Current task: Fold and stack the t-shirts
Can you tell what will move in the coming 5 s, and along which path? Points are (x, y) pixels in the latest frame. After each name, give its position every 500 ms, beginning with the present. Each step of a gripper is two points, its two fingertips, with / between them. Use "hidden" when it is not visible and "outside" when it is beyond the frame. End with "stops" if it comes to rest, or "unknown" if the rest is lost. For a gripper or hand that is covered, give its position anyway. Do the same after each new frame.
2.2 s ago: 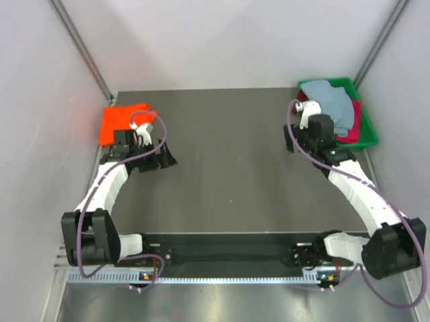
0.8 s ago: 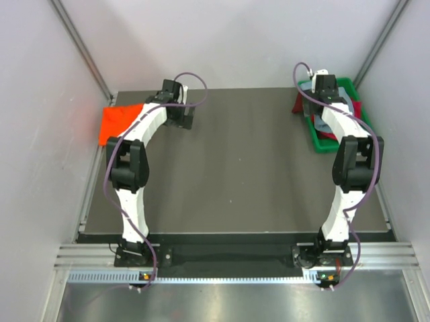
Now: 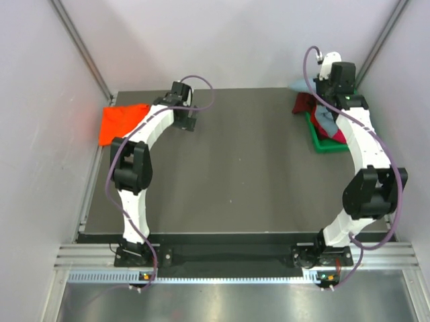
blue-grey t-shirt: (323, 105) (250, 134) (227, 168) (223, 182) (223, 182) (223, 182) (223, 182) (222, 180) (224, 172) (228, 162) (231, 151)
robot's left gripper: (168, 125)/(188, 130) (152, 119)/(174, 122) (149, 133)/(171, 136) (139, 129)/(161, 127) (135, 131)/(156, 128) (137, 132)/(158, 129) (135, 132)/(157, 129) (133, 132)/(154, 129) (119, 130)/(141, 126) (132, 132)/(152, 128) (141, 135)/(159, 131)
robot's right gripper: (322, 94)/(322, 94) (270, 99)/(273, 97) (261, 140)/(273, 127) (221, 180)/(224, 166) (200, 188)/(203, 174) (208, 179)/(209, 174) (210, 174)/(214, 159) (215, 166)/(215, 165) (206, 102)/(206, 102) (260, 133)/(261, 133) (230, 135)/(238, 123)

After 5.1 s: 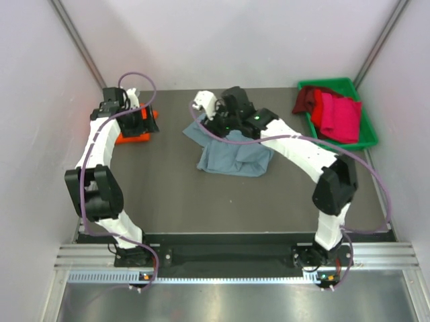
blue-grey t-shirt: (232, 148) (235, 148) (235, 147) (234, 146) (218, 139) (201, 132) (198, 158) (208, 161) (220, 157) stops
robot's left gripper: (141, 135)/(159, 131) (138, 135)/(157, 132) (138, 135)/(157, 132) (139, 135)/(157, 132) (139, 137)/(157, 133) (134, 136)/(152, 132) (137, 132)/(155, 128) (144, 135)/(160, 131) (167, 145)/(182, 146) (175, 163)/(188, 164) (175, 139)/(189, 141)
robot's right gripper: (209, 133)/(215, 121) (200, 163)/(204, 154) (201, 161)/(202, 159) (197, 166)/(202, 157) (201, 164)/(201, 164) (191, 114)/(192, 114) (222, 114)/(222, 113) (268, 130)/(268, 130) (279, 120)/(280, 120) (262, 119)/(271, 114) (256, 127)/(265, 122)

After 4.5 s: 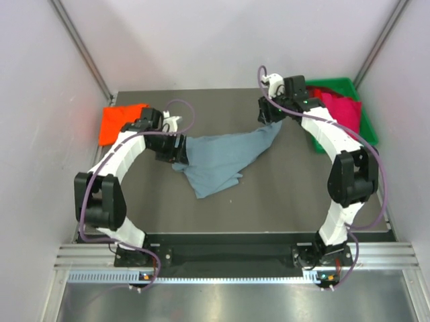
blue-grey t-shirt: (220, 157) (220, 157) (220, 157) (220, 157) (214, 146) (208, 135) (209, 137) (211, 140) (212, 144) (214, 148) (215, 150)
robot's left gripper: (175, 162)/(189, 164) (174, 139)/(189, 141) (158, 139)/(172, 140) (161, 142)/(171, 142) (168, 140)/(168, 140) (164, 69)/(164, 69) (160, 68)/(160, 68) (171, 79)/(171, 79) (201, 101)/(201, 101) (205, 89)/(205, 89) (193, 95)/(201, 98)
robot's right gripper: (260, 120)/(269, 115) (256, 126)/(264, 122) (256, 125)/(264, 121) (255, 125)/(264, 121) (261, 123)/(270, 119) (278, 105)/(289, 102) (275, 109)/(286, 106) (258, 110)/(267, 105) (233, 114)/(240, 108) (212, 105)/(216, 101) (206, 116)/(210, 111)

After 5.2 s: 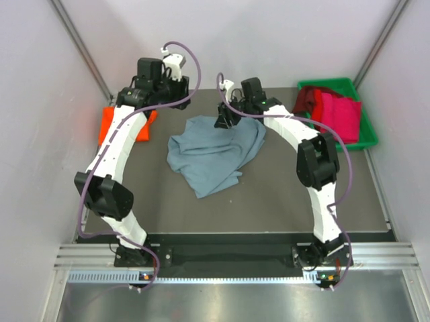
robot's right gripper: (214, 126)/(219, 121) (218, 134)/(223, 130) (221, 131)/(227, 126) (225, 132)/(227, 131) (225, 132)/(232, 128) (227, 132)/(233, 128) (231, 130)/(231, 130) (232, 122)/(236, 120) (234, 132)/(238, 130) stops

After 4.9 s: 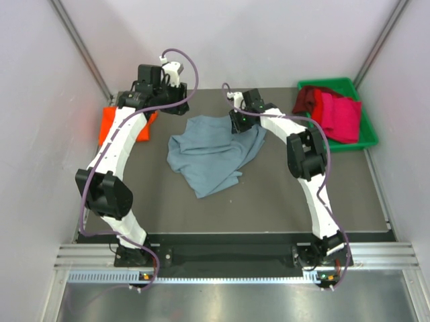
blue-grey t-shirt: (215, 150) (215, 150) (216, 148) (224, 138) (244, 119) (261, 118) (262, 153) (262, 162) (261, 160) (246, 149) (224, 138)
robot's left gripper: (177, 106)/(188, 109) (177, 106)/(189, 109) (178, 115)/(188, 117) (177, 127)/(187, 129) (177, 138)/(186, 140) (187, 128)/(195, 129) (205, 122)/(212, 122) (230, 137)/(237, 138) (245, 146)/(245, 146) (217, 121)/(217, 121) (197, 137)/(197, 137)
robot's right gripper: (233, 132)/(236, 131) (235, 132)/(235, 132) (235, 112)/(235, 112) (244, 68)/(244, 68) (278, 19)/(278, 19) (308, 22)/(308, 22) (276, 132)/(276, 132) (276, 140)/(276, 140) (277, 143)/(277, 143) (278, 132)/(278, 132) (283, 113)/(283, 113)

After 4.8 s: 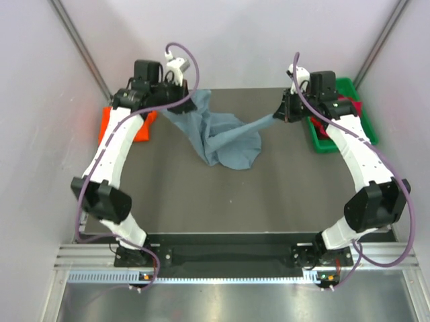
blue-grey t-shirt: (220, 132) (231, 148) (232, 155) (232, 156) (232, 156) (232, 156) (232, 155) (233, 150) (237, 142) stops
robot's left gripper: (197, 109)/(197, 109) (190, 166)/(195, 167) (193, 152)/(200, 153) (191, 166)/(199, 166) (192, 172)/(199, 172) (195, 167)/(199, 167) (192, 173)/(198, 173) (195, 169)/(195, 169) (175, 119)/(175, 119) (165, 159)/(165, 159) (148, 167)/(156, 170)
robot's right gripper: (276, 115)/(276, 115) (323, 98)/(323, 98) (316, 111)/(316, 111) (313, 114)/(313, 114) (313, 113)/(313, 113) (312, 115)/(312, 115) (311, 116)/(311, 116) (311, 115)/(312, 115) (331, 77)/(331, 77) (321, 100)/(321, 100) (321, 99)/(321, 99)

